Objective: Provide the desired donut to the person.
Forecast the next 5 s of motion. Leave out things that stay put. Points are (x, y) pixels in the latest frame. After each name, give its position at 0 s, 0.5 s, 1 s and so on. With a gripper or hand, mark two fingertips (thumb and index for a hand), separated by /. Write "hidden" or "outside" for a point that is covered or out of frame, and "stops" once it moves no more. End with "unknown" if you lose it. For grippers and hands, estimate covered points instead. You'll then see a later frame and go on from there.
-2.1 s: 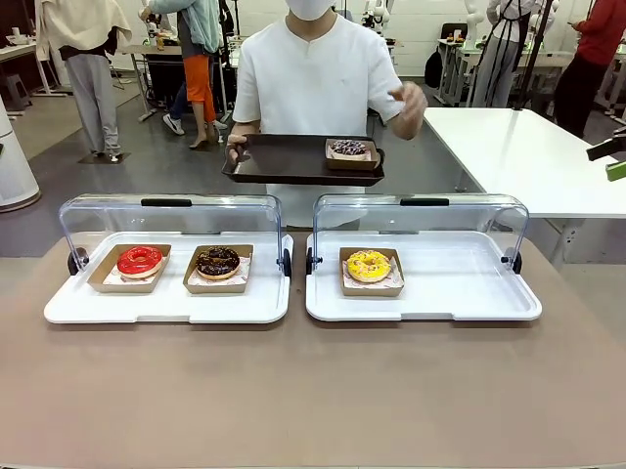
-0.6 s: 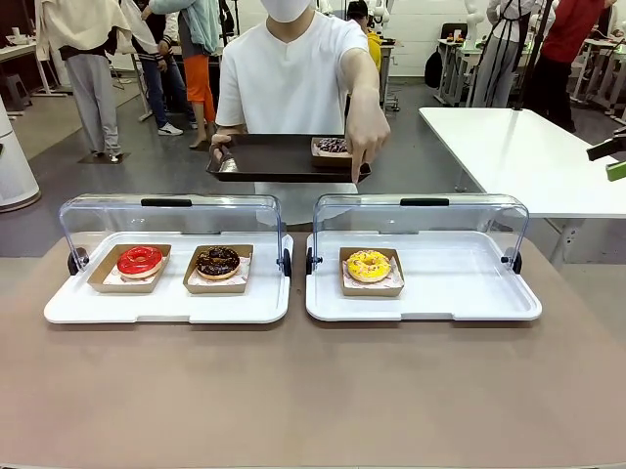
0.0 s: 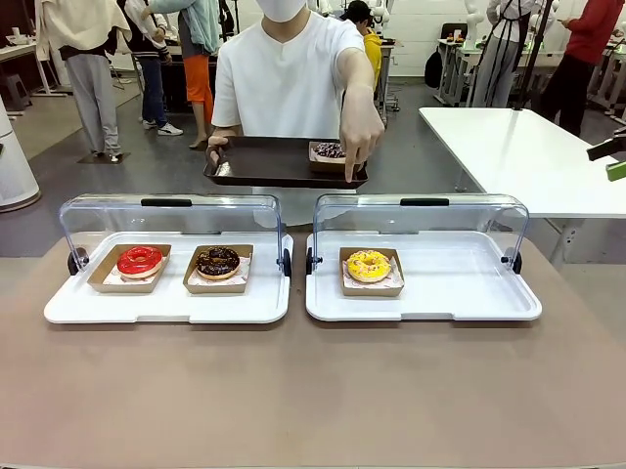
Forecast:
dark serving tray with handles: (286, 162) (291, 162) (296, 162) (300, 160) (301, 156) stops
chocolate donut with pink and white sprinkles in a cardboard box: (334, 156) (339, 156) (345, 157) (348, 154) (349, 149) stops
human hand on the left: (227, 142)/(217, 163) (232, 141)/(222, 162) (238, 138)/(228, 161) (240, 136)/(231, 159) stops
human hand on the right: (343, 151)/(348, 181) (349, 150)/(353, 179) (355, 149)/(358, 178) (358, 148)/(362, 177) (360, 146)/(363, 176) (359, 146)/(364, 176) (358, 146)/(363, 177) (356, 149)/(363, 178) (356, 153)/(362, 179) stops
robot's right gripper: (588, 158)/(606, 175) (550, 146)/(574, 166) (483, 161)/(516, 182) (459, 183)/(491, 211) (458, 184)/(490, 212) (457, 184)/(478, 213) (428, 225)/(428, 255) (409, 235)/(412, 266) (407, 250)/(415, 281) (407, 249)/(414, 280) (400, 270)/(405, 299)

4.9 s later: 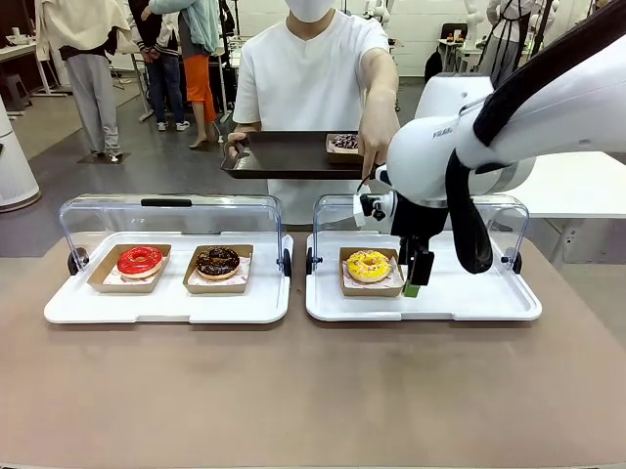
yellow glazed donut in a cardboard box: (372, 271) (372, 271) (372, 271) (372, 272) (372, 275) (373, 277) (378, 281) (385, 284) (394, 248) (390, 210) (387, 208)
human hand on the left: (246, 136)/(236, 157) (242, 136)/(232, 156) (241, 137)/(231, 157) (241, 137)/(231, 157) (241, 136)/(232, 157) (242, 136)/(233, 156) (241, 136)/(231, 156) (240, 137)/(229, 156) (243, 136)/(233, 156) (241, 131)/(228, 151) (237, 137)/(221, 153)
human hand on the right: (361, 153)/(365, 182) (361, 154)/(365, 183) (359, 156)/(363, 184) (359, 156)/(363, 185) (360, 156)/(364, 185) (360, 155)/(365, 185) (365, 146)/(368, 172) (372, 135)/(372, 157) (376, 137)/(375, 158) (378, 136)/(381, 157) (384, 139)/(389, 158)
robot's right gripper: (403, 265)/(409, 295) (389, 277)/(392, 305) (389, 283)/(392, 310) (386, 284)/(389, 311) (386, 301)/(386, 304) (386, 300)/(386, 305) (385, 301)/(386, 302) (403, 295)/(403, 295) (418, 257)/(418, 258) (412, 216)/(412, 217) (408, 214)/(409, 214)

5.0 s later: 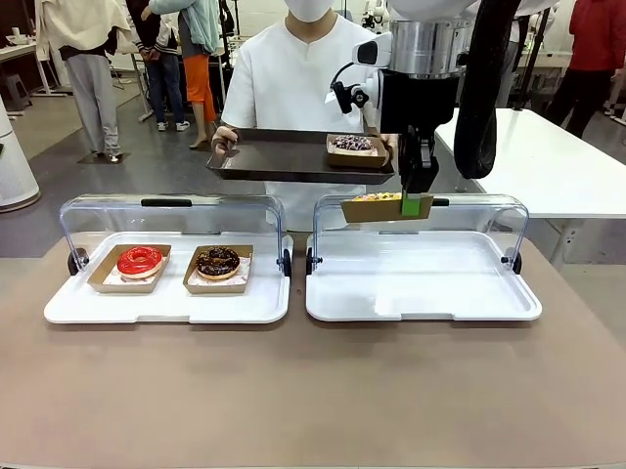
yellow glazed donut in a cardboard box: (387, 208) (387, 208) (387, 208) (383, 202) (359, 174) (319, 166) (280, 158) (260, 156) (269, 164) (276, 168) (275, 168)
dark serving tray with handles: (300, 156) (298, 174) (299, 176) (302, 176) (304, 176) (303, 175) (302, 174) (301, 174) (299, 173) stops
chocolate donut with pink and white sprinkles in a cardboard box: (355, 150) (361, 167) (362, 169) (364, 169) (365, 168) (364, 167) (364, 167) (363, 166) stops
human hand on the left: (237, 137)/(221, 153) (229, 152)/(212, 174) (228, 153)/(211, 175) (230, 153)/(214, 175) (231, 152)/(215, 174) (230, 152)/(214, 173) (228, 151)/(212, 172) (227, 150)/(211, 172) stops
human hand on the right: (384, 139)/(389, 158) (389, 149)/(394, 170) (390, 151)/(396, 172) (393, 151)/(399, 172) (394, 150)/(401, 171) (393, 150)/(401, 170) (393, 149)/(402, 169) (391, 148)/(401, 169) (389, 148)/(400, 168) stops
robot's right gripper: (408, 214)/(409, 214) (409, 214)/(409, 214) (409, 214)/(409, 214) (409, 214)/(409, 214) (373, 157)/(373, 158) (296, 135)/(296, 136) (269, 155)/(269, 156) (276, 169)/(276, 170) (283, 177)/(283, 178) (292, 180)/(292, 180) (291, 167)/(291, 187)

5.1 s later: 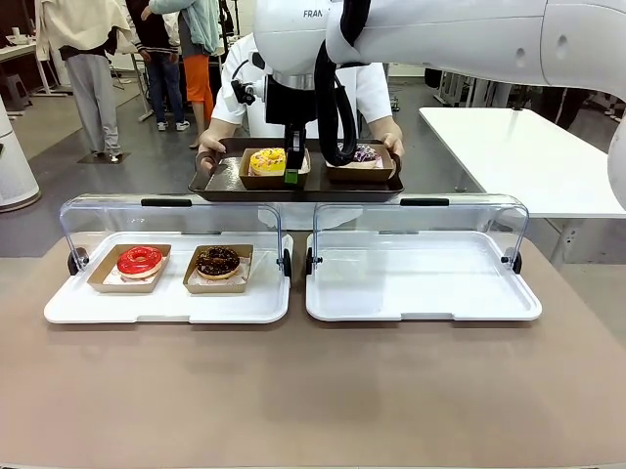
yellow glazed donut in a cardboard box: (275, 168) (274, 168) (273, 168) (270, 168) (268, 169) (272, 160) (299, 151) (350, 146) (414, 135) (465, 136) (512, 143)
dark serving tray with handles: (296, 170) (295, 170) (294, 170) (291, 170) (289, 171) (292, 162) (317, 155) (360, 149) (410, 139) (460, 137) (504, 141)
chocolate donut with pink and white sprinkles in a cardboard box: (360, 162) (359, 162) (357, 162) (354, 161) (351, 161) (351, 154) (365, 147) (395, 140) (431, 129) (456, 124) (482, 128)
human hand on the left: (225, 149)/(207, 169) (225, 149)/(207, 169) (223, 150)/(206, 169) (220, 151)/(203, 169) (218, 151)/(202, 170) (223, 144)/(208, 161) (248, 138)/(238, 156) (296, 138)/(292, 157) (360, 137)/(362, 152) (432, 144)/(437, 156) (501, 157)/(500, 166)
human hand on the right: (386, 145)/(397, 164) (385, 145)/(396, 164) (384, 144)/(394, 164) (381, 144)/(390, 166) (380, 144)/(387, 168) (379, 139)/(385, 159) (389, 133)/(395, 151) (408, 127)/(416, 143) (424, 119)/(433, 130) (439, 116)/(450, 124) (466, 120)/(465, 129)
robot's right gripper: (290, 167)/(290, 185) (288, 161)/(288, 185) (289, 158)/(289, 184) (323, 139)/(326, 163) (379, 125)/(384, 158) (400, 151)/(405, 184) (398, 148)/(404, 182) (398, 148)/(404, 181) (398, 148)/(404, 181) (398, 148)/(404, 181) (431, 134)/(436, 164)

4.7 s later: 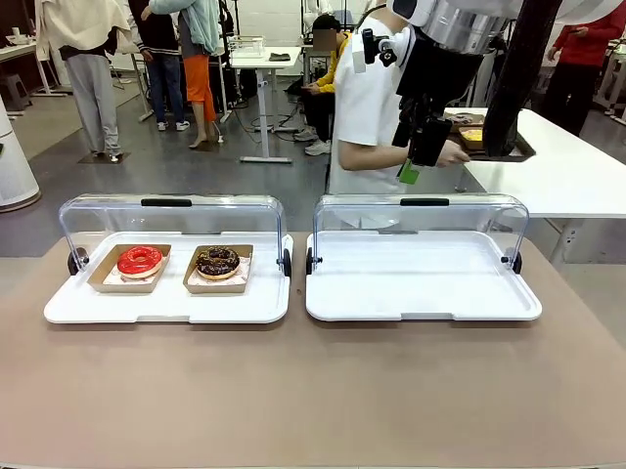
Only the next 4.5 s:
yellow glazed donut in a cardboard box: (482, 140) (531, 146) (542, 159) (551, 169) stops
dark serving tray with handles: (479, 138) (520, 144) (531, 157) (539, 168) stops
chocolate donut with pink and white sprinkles in a cardboard box: (464, 124) (495, 130) (506, 142) (515, 152) stops
human hand on the left: (464, 149)/(468, 159) (526, 162)/(520, 171) (542, 176)/(537, 186) (553, 188)/(549, 199) stops
human hand on the right: (445, 116)/(456, 123) (479, 123)/(471, 133) (489, 133)/(480, 141) (497, 141)/(486, 148) stops
robot's right gripper: (398, 148)/(404, 181) (504, 118)/(514, 144) (615, 162)/outside (611, 132)/(624, 147) (610, 131)/outside (605, 130)/(622, 142) (609, 156)/outside (603, 175)/outside stops

